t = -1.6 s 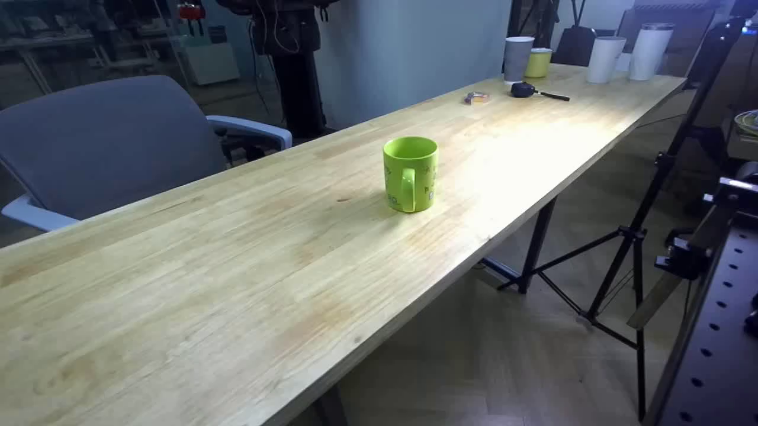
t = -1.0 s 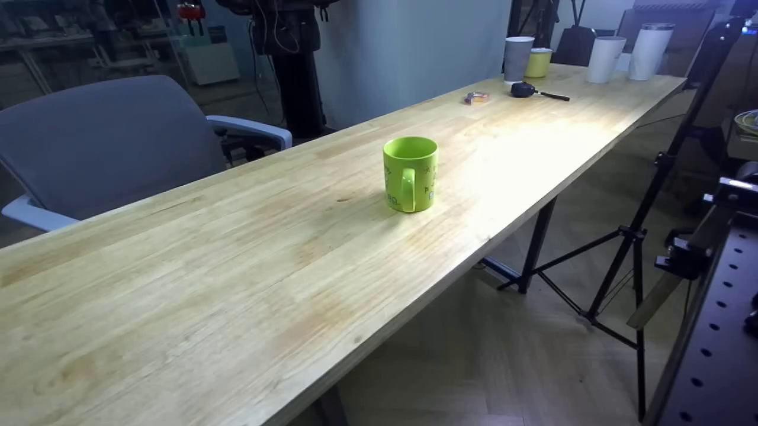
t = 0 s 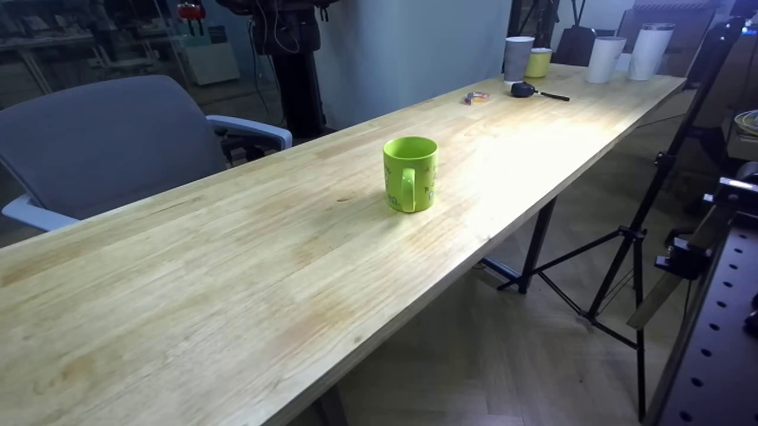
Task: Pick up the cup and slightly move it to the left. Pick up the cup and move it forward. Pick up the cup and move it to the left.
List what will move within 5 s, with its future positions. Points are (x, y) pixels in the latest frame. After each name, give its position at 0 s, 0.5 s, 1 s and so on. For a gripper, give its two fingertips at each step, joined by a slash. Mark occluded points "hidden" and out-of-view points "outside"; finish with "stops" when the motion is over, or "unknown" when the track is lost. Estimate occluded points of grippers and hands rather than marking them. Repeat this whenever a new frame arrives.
gripper: outside outside outside (482, 11)/(427, 12) (482, 47)/(430, 52) (476, 63)/(425, 70) (473, 83)/(424, 92) (474, 86)/(426, 96) (475, 91)/(428, 102) (485, 124)/(439, 137) (487, 140)/(443, 155)

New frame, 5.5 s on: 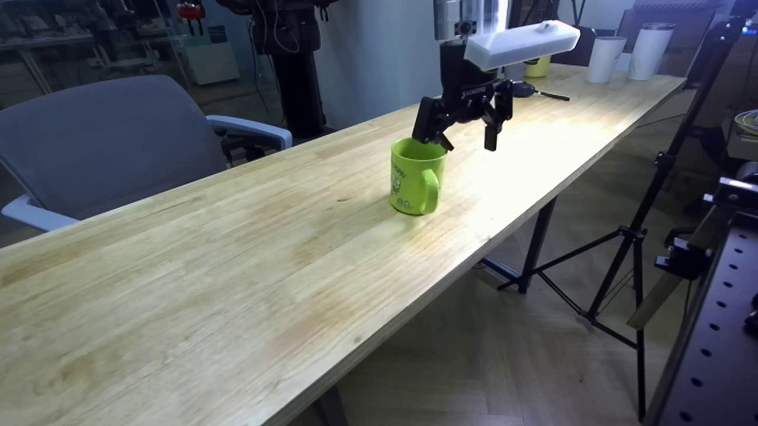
green printed mug: (418, 176) (418, 177) (417, 177) (428, 177) (441, 174) (431, 164) (419, 158) (401, 162) (380, 171) (370, 179) (370, 183)
gripper: (489, 149)/(447, 165) (486, 147)/(444, 164) (475, 147)/(434, 164) (468, 168)/(445, 178) (463, 174)/(459, 176) (452, 163)/(448, 165) (442, 157)/(439, 159) (424, 162)/(420, 164) (404, 171)/(400, 173) (392, 179)/(388, 181) (393, 184)/(389, 186)

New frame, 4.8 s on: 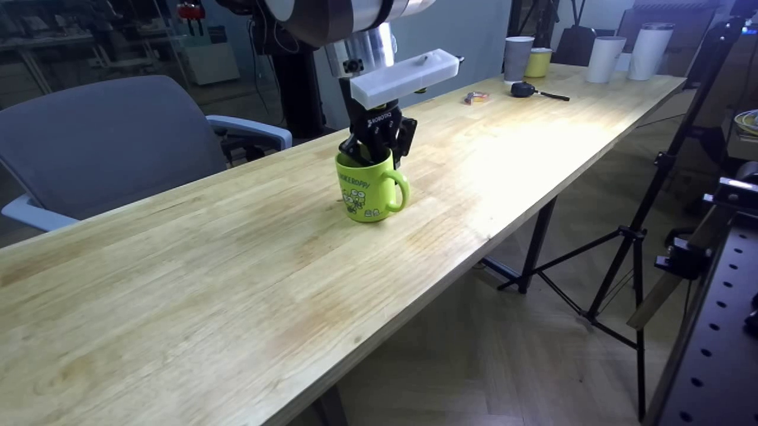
green printed mug: (370, 183) (370, 183) (370, 183) (370, 182) (370, 181) (370, 181) (370, 181) (370, 181) (370, 181) (372, 181) (385, 180)
gripper: (393, 184)/(389, 186) (406, 178)/(389, 187) (414, 154)/(377, 173) (408, 131)/(366, 152) (397, 93)/(352, 112) (394, 91)/(348, 110) (405, 104)/(358, 124) (423, 113)/(376, 132) (430, 124)/(384, 143) (429, 149)/(388, 166) (421, 167)/(403, 175)

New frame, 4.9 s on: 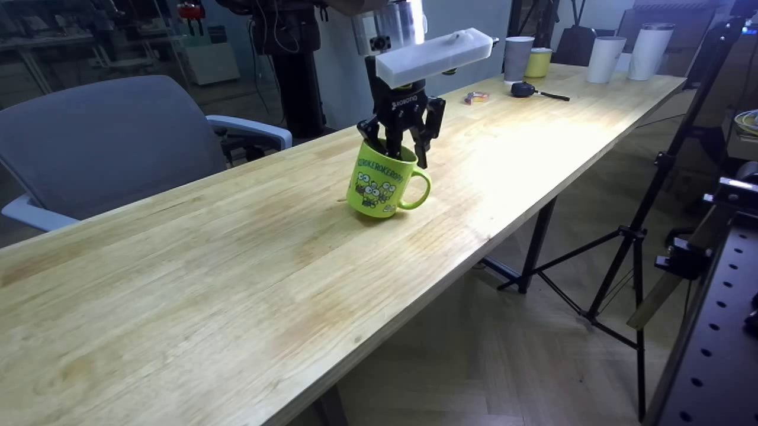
green printed mug: (384, 180) (393, 181) (384, 174) (374, 166) (370, 161) (376, 153) (375, 150) (371, 146) (367, 142) stops
gripper: (422, 166)/(402, 175) (416, 167)/(410, 170) (415, 165)/(409, 168) (397, 154)/(391, 156) (392, 149)/(386, 151) (397, 143)/(392, 145) (394, 139)/(389, 142) (389, 134)/(384, 137) (386, 132)/(379, 135) (398, 130)/(373, 142) (389, 101)/(353, 117)

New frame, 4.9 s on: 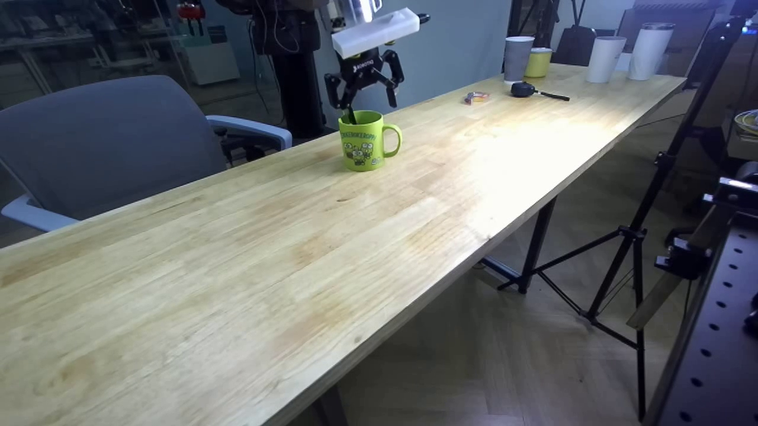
gripper: (392, 108)/(356, 124) (378, 53)/(338, 68) (366, 40)/(324, 54) (348, 72)/(303, 86) (352, 91)/(307, 105) (367, 108)/(323, 120) (373, 125)/(332, 137) (378, 124)/(337, 137) (382, 120)/(341, 133) (382, 119)/(342, 133) (389, 121)/(351, 135)

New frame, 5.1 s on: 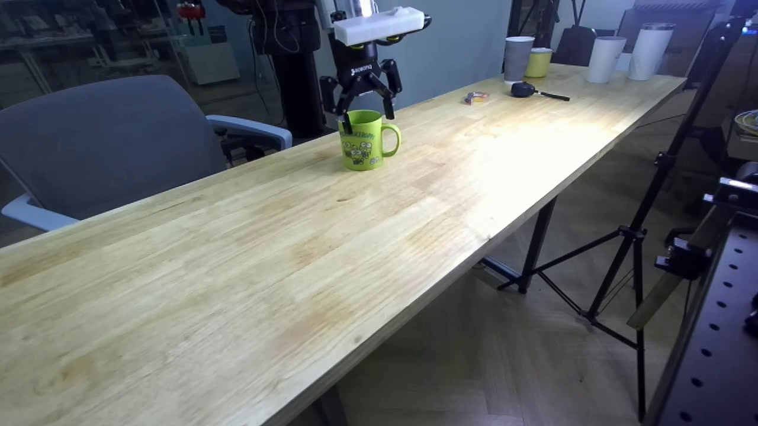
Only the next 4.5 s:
green printed mug: (365, 141) (367, 139) (368, 138) (368, 138) (368, 138) (368, 138) (381, 137) (367, 125) (349, 111) (318, 119)
gripper: (389, 121)/(352, 135) (391, 118)/(355, 133) (380, 112)/(345, 130) (356, 111)/(320, 129) (363, 122)/(326, 137) (371, 135)/(350, 143) (364, 140)/(360, 142) (349, 129)/(345, 131) (330, 114)/(326, 115) (297, 122)/(292, 124)

